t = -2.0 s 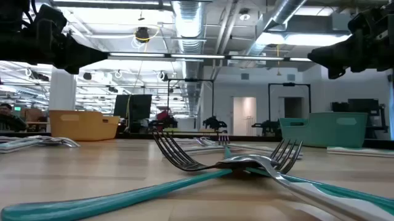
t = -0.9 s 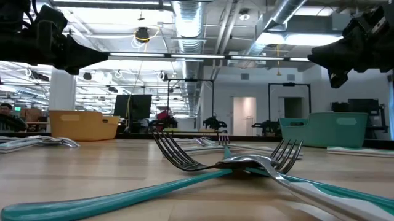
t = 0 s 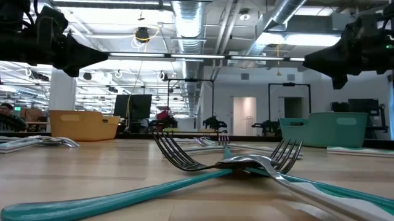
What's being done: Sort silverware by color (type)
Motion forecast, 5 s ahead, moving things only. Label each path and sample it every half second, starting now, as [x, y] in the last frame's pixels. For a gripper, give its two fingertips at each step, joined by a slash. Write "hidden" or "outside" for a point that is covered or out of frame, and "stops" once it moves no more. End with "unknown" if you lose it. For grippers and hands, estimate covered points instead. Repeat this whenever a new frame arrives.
white-handled fork: hidden hidden hidden hidden hidden hidden hidden hidden [329, 98] [310, 88] hidden
robot's left gripper: [107, 58]/[107, 58] [111, 51]/[111, 50] [120, 64]/[122, 60] [129, 64]/[129, 60] [150, 65]/[152, 63] [160, 60]/[163, 57] [159, 63]/[162, 61] [156, 65]/[160, 64] [151, 75]/[155, 74] [146, 84]/[151, 83] [141, 91]/[146, 91]
robot's right gripper: [304, 60]/[303, 66] [299, 69]/[300, 74] [286, 63]/[290, 69] [281, 67]/[285, 74] [375, 96]/[383, 101] outside outside outside [365, 107]/[366, 108] [311, 91]/[313, 91] [317, 106]/[323, 104]

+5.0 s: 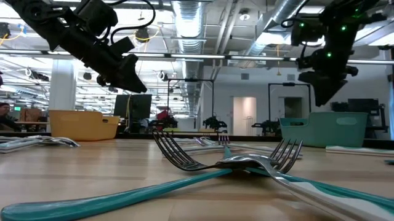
teal-handled fork: [390, 162] [390, 162] [390, 162] [390, 162] [390, 162] [390, 162] [390, 162] hidden hidden [236, 68] [221, 56]
robot's left gripper: [141, 91]/[146, 91] [133, 102]/[137, 102] [138, 92]/[143, 92] [147, 110]/[151, 110] [148, 106]/[152, 107] [153, 103]/[157, 103] [155, 100]/[159, 100] [155, 99]/[159, 99] [154, 101]/[158, 100] [174, 78]/[178, 75] [188, 55]/[189, 50]
robot's right gripper: [317, 106]/[323, 104] [279, 91]/[288, 92] [268, 98]/[275, 99] [252, 117]/[261, 118] [287, 121]/[291, 123] [377, 128]/[375, 127] outside outside [333, 125]/[333, 125] [222, 55]/[222, 55] [204, 47]/[204, 47]

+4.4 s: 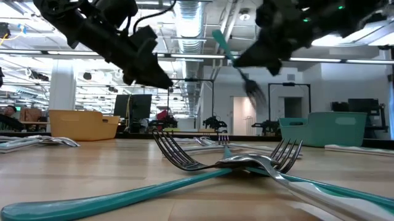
teal-handled fork: [239, 70] [224, 59] [210, 47] [187, 59] [119, 79] [118, 112] [111, 121] [106, 120] stops
robot's left gripper: [169, 86]/[173, 84] [186, 56]/[188, 50] [203, 49]/[205, 43] [190, 72]/[191, 72] [106, 86]/[106, 86] [90, 101]/[94, 103] [104, 100]/[109, 103] [125, 102]/[129, 103] [113, 113]/[116, 113] [103, 117]/[104, 118] [107, 106]/[107, 106]
robot's right gripper: [232, 63]/[232, 63] [205, 55]/[205, 55] [203, 40]/[203, 40] [202, 38]/[203, 41] [201, 48]/[203, 57] [201, 47]/[203, 57] [202, 57]/[205, 66] [204, 67]/[207, 74] [205, 72]/[208, 79] [206, 73]/[209, 80] [207, 77]/[210, 83]

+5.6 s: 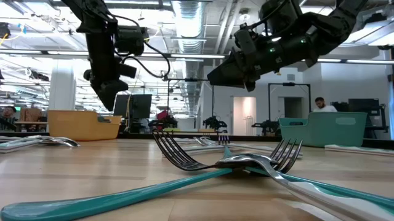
teal-handled fork: [103, 119] [105, 120] [103, 108] hidden hidden hidden hidden hidden hidden hidden hidden
robot's left gripper: [107, 109]/[109, 111] [100, 122]/[100, 123] [111, 103]/[111, 103] [90, 104]/[90, 104] [83, 91]/[85, 95] [164, 79]/[167, 77] [182, 77]/[184, 75] [197, 82]/[200, 81] [176, 67]/[179, 67] [162, 54]/[165, 50] [152, 45]/[154, 39]
robot's right gripper: [207, 77]/[210, 83] [207, 77]/[210, 83] [207, 77]/[210, 83] [207, 78]/[210, 84] [207, 78]/[210, 84] [223, 69]/[226, 77] [305, 111]/[313, 117] [380, 125]/[391, 130] [371, 122]/[384, 125] [294, 78]/[295, 86] [315, 74]/[315, 83]

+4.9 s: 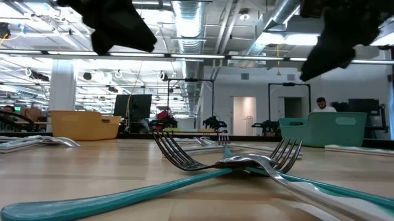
robot's left gripper: [154, 48]/[156, 43] [161, 54]/[163, 50] [160, 60]/[163, 56] [160, 57]/[162, 53] [147, 80]/[151, 79] [133, 110]/[136, 115] [137, 87]/[141, 88] [173, 61]/[177, 59] [168, 51]/[170, 46] [179, 17]/[181, 12] [176, 58]/[178, 54]
robot's right gripper: [305, 71]/[304, 79] [311, 90]/[316, 103] [295, 95]/[298, 111] [275, 78]/[279, 93] [306, 116]/[313, 120] [289, 102]/[298, 104] [287, 107]/[293, 106] [273, 103]/[278, 103] [289, 106]/[295, 108] outside [360, 103]/[369, 105]

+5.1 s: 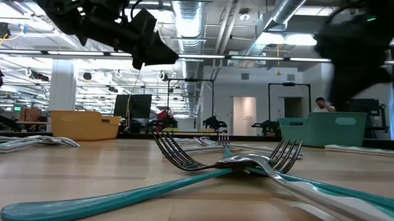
white-handled fork: [206, 149] [206, 149] [202, 130] [197, 111] [190, 89] [175, 59] [179, 141] stops
white-handled fork: [251, 148] [251, 148] [253, 134] [255, 120] [260, 115] [277, 149] stops
teal-handled fork: [226, 148] [226, 148] [229, 143] [233, 138] [240, 137] [259, 153] stops
robot's left gripper: [175, 62]/[178, 59] [175, 65]/[178, 61] [164, 81]/[167, 78] [148, 76]/[151, 73] [143, 59]/[147, 54] [139, 51]/[142, 47] [138, 51]/[142, 46] [140, 67]/[144, 64] [137, 71]/[141, 68] [149, 70]/[153, 65] [163, 55]/[170, 46]
robot's right gripper: [327, 102]/[335, 107] [258, 122]/[263, 125] [216, 136]/[212, 134] [212, 156]/[209, 154] [173, 76]/[173, 77] [167, 56]/[168, 57] [184, 71]/[185, 72] [206, 132]/[216, 135] [217, 152]/[221, 152] [212, 113]/[214, 113] [194, 79]/[195, 80]

